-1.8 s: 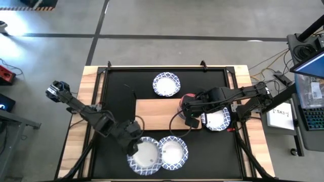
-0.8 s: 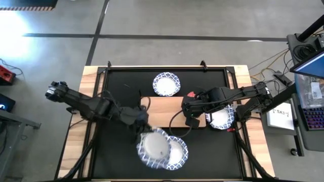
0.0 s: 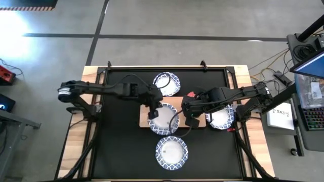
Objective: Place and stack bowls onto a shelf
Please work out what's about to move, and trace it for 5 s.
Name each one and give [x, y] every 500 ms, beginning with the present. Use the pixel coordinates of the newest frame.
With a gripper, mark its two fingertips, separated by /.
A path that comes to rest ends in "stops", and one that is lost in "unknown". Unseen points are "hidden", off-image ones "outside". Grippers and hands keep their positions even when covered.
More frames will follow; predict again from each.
blue-and-white patterned shallow bowl: [164, 119] [162, 112] [162, 110] stops
blue-and-white patterned shallow bowl: [172, 153] [172, 153] [172, 153] [172, 153] [172, 153] [172, 153] [172, 153] [172, 153] [174, 156] [176, 161] [172, 152]
left gripper: [154, 111]/[152, 109] [153, 105]/[151, 103] [154, 103]/[150, 101] [154, 102]/[149, 100] [152, 114]/[146, 111] [145, 134]/[139, 131] [134, 151]/[128, 146] [128, 157]/[122, 151] stops
right gripper: [198, 110]/[201, 110] [194, 111]/[199, 112] [193, 112]/[199, 113] [193, 113]/[199, 113] [192, 119]/[199, 120] [186, 134]/[192, 134] [180, 143]/[185, 140] [178, 145]/[182, 141] [179, 147]/[182, 143] [180, 150]/[182, 147] [179, 143]/[181, 140]

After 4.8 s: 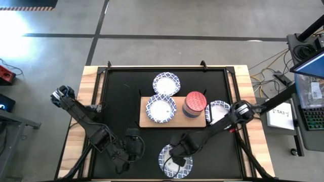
blue-and-white patterned shallow bowl: [176, 161] [167, 139] [163, 120] [163, 107] [161, 107] [161, 108] stops
left gripper: [127, 157]/[121, 151] [126, 158]/[121, 152] [126, 158]/[120, 152] [126, 157]/[120, 151] [125, 155]/[119, 149] [129, 145]/[123, 140] [133, 135]/[127, 131] [137, 125]/[131, 122] [146, 92]/[140, 93] [155, 84]/[149, 86] [157, 82]/[153, 86]
right gripper: [180, 151]/[182, 148] [177, 131]/[179, 128] [174, 113]/[177, 111] [173, 100]/[176, 98] [171, 99]/[174, 97] [173, 95]/[177, 94] [176, 91]/[181, 91] [178, 87]/[184, 88] [182, 90]/[190, 91] stops

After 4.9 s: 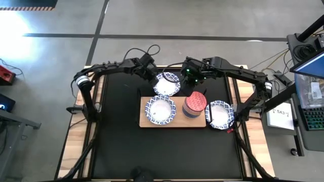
blue-and-white patterned shallow bowl: [167, 84] [167, 83] [167, 82] [168, 81] [170, 80] [172, 83] [171, 85] [172, 85] [173, 86] [173, 89] [174, 92]
right gripper: [181, 88]/[188, 90] [180, 88]/[188, 90] [180, 87]/[187, 89] [180, 86]/[186, 89] [181, 82]/[185, 84] [183, 81]/[185, 82] [182, 81]/[185, 81] [183, 82]/[185, 81] [183, 83]/[185, 82] [183, 84]/[186, 83] [184, 86]/[186, 85]

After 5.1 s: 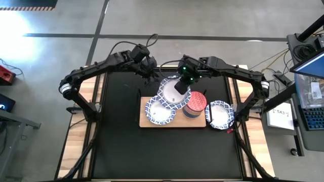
blue-and-white patterned shallow bowl: [160, 110] [160, 110] [160, 110] [160, 110] [160, 110] [160, 110] [160, 110] [160, 110] [159, 110] [154, 111] [154, 111]
blue-and-white patterned shallow bowl: [160, 110] [160, 110] [160, 110] [160, 110] [160, 110] [160, 110] [160, 110] [160, 110] [159, 110] [154, 110] [154, 110]
blue-and-white patterned shallow bowl: [174, 93] [165, 105] [161, 107] [161, 108] [161, 109] [161, 109] [161, 109] [161, 109] [159, 109] [154, 110] [154, 110]
red-topped stack of bowls: [194, 105] [194, 105] [194, 105] [194, 105] [194, 105] [194, 105] [194, 105] [194, 105] [193, 105] [188, 105] [188, 105]
left gripper: [158, 81]/[148, 84] [151, 80]/[142, 84] [145, 80]/[136, 84] [137, 74]/[127, 81] [133, 75]/[125, 83] [133, 82]/[126, 89] [130, 80]/[125, 89] stops
right gripper: [184, 86]/[186, 85] [174, 98]/[177, 96] [170, 99]/[172, 97] [169, 99]/[172, 97] [172, 97]/[177, 95] [184, 94]/[190, 93] [193, 91]/[199, 91] [202, 98]/[207, 97] [202, 102]/[206, 102] [199, 101]/[202, 101] [204, 104]/[207, 103]

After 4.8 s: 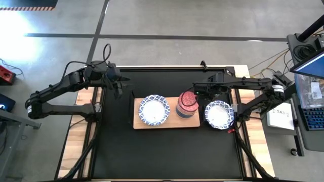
blue-and-white patterned shallow bowl: [220, 115] [220, 115] [220, 115] [220, 115] [220, 115] [220, 115] [220, 115] [217, 105] [213, 96] [205, 89] [185, 100]
left gripper: [130, 79]/[123, 89] [129, 80]/[123, 89] [129, 80]/[122, 89] [128, 80]/[122, 89] [128, 80]/[122, 89] [128, 80]/[122, 89] [128, 80]/[122, 89] [129, 80]/[123, 89] [129, 80]/[123, 89] [130, 79]/[123, 88] [134, 89]/[131, 96]
right gripper: [200, 100]/[204, 100] [208, 109]/[213, 108] [212, 114]/[215, 116] [216, 118]/[218, 123] [220, 123]/[220, 130] [219, 124]/[220, 130] [219, 126]/[220, 129] [218, 117]/[220, 118] [215, 108]/[217, 109] [208, 102]/[210, 103] [193, 110]/[195, 109]

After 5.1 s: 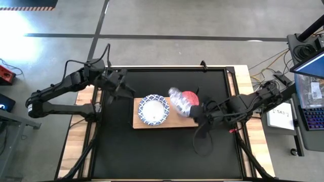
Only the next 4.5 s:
blue-and-white patterned shallow bowl: [180, 103] [164, 126] [158, 127] [155, 128] [155, 130] [154, 126] [156, 114] [155, 111] [154, 108] [153, 106]
left gripper: [135, 92]/[133, 98] [138, 103]/[133, 109] [140, 114]/[136, 121] [141, 120]/[137, 125] [140, 122]/[138, 125] [139, 121]/[138, 123] [142, 114]/[141, 116] stops
right gripper: [190, 112]/[191, 110] [179, 129]/[178, 131] [173, 130]/[172, 132] [171, 130]/[170, 132] [171, 130]/[171, 133] [170, 127]/[171, 133] [174, 124]/[173, 130] stops

